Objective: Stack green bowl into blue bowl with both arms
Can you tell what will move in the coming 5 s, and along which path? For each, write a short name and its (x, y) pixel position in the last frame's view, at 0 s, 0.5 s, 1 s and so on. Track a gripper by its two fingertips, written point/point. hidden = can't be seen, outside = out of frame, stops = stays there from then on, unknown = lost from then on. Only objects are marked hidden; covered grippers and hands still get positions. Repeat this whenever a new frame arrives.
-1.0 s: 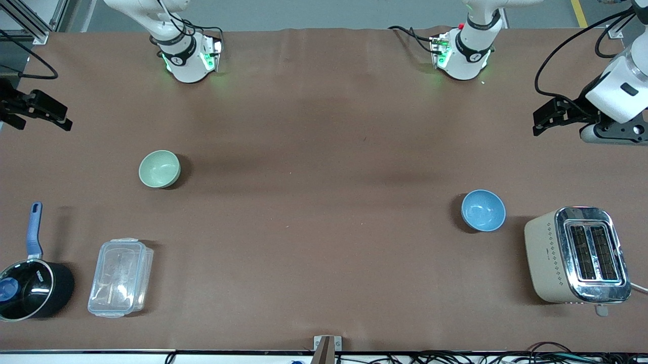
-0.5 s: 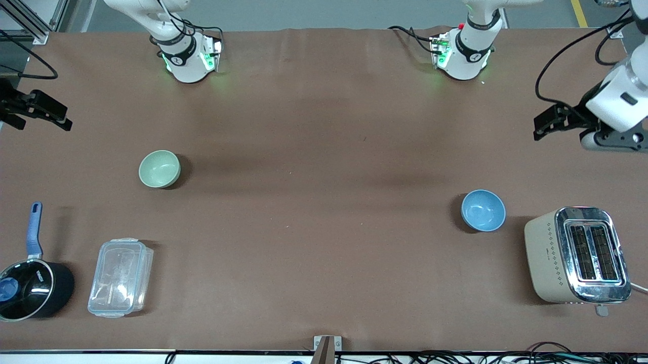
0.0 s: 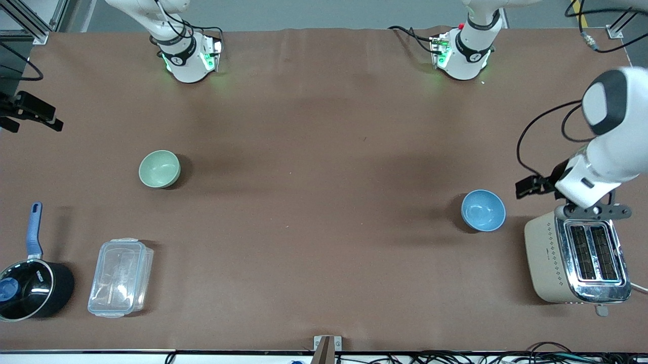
green bowl: (159, 169) (159, 169) (159, 169) (159, 169) (159, 169) (159, 169) (147, 168) (133, 167) (120, 166) (142, 168) (213, 174)
blue bowl: (483, 210) (483, 210) (483, 210) (483, 210) (479, 213) (474, 217) (421, 208) (362, 198) (320, 188) (303, 182) (305, 181)
robot's left gripper: (519, 195)/(554, 196) (497, 208)/(528, 208) (492, 205)/(520, 206) (490, 206)/(508, 206) (496, 208)/(499, 208) (495, 218)/(496, 219) (456, 222)/(458, 222) (384, 204)/(385, 204) (336, 186)/(338, 186) (322, 179)/(324, 179) (317, 181)/(328, 180)
robot's right gripper: (19, 128)/(60, 127) (53, 157)/(84, 157) (92, 168)/(119, 168) (120, 170)/(143, 170) (126, 171)/(148, 172) (135, 170)/(150, 170) (143, 170)/(145, 170) (130, 171)/(132, 171) (85, 167)/(87, 167) (119, 167)/(121, 167) (190, 174)/(192, 174)

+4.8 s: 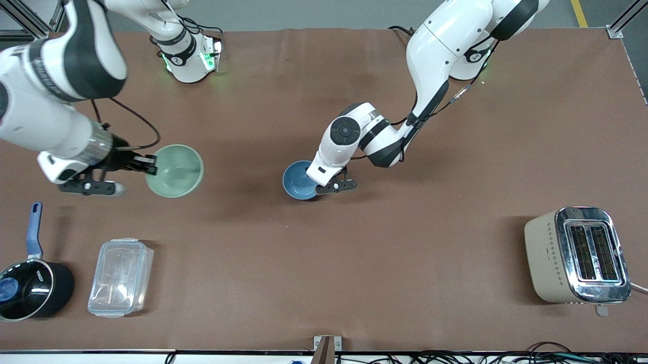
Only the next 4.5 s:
green bowl: (174, 171) (253, 177) (307, 177) stops
robot's left gripper: (320, 178)/(322, 178) (330, 193)/(352, 189) (393, 200)/(426, 189) (458, 175)/(499, 171) (495, 154)/(538, 150) (526, 144)/(571, 146) (525, 128)/(568, 129) stops
robot's right gripper: (152, 171)/(154, 171) (233, 175)/(235, 175) (287, 176)/(288, 176) (288, 180)/(290, 181) (282, 178)/(295, 180) (256, 171)/(285, 176) (165, 180)/(198, 186) (70, 157)/(109, 163) (6, 136)/(51, 140) (9, 134)/(55, 138)

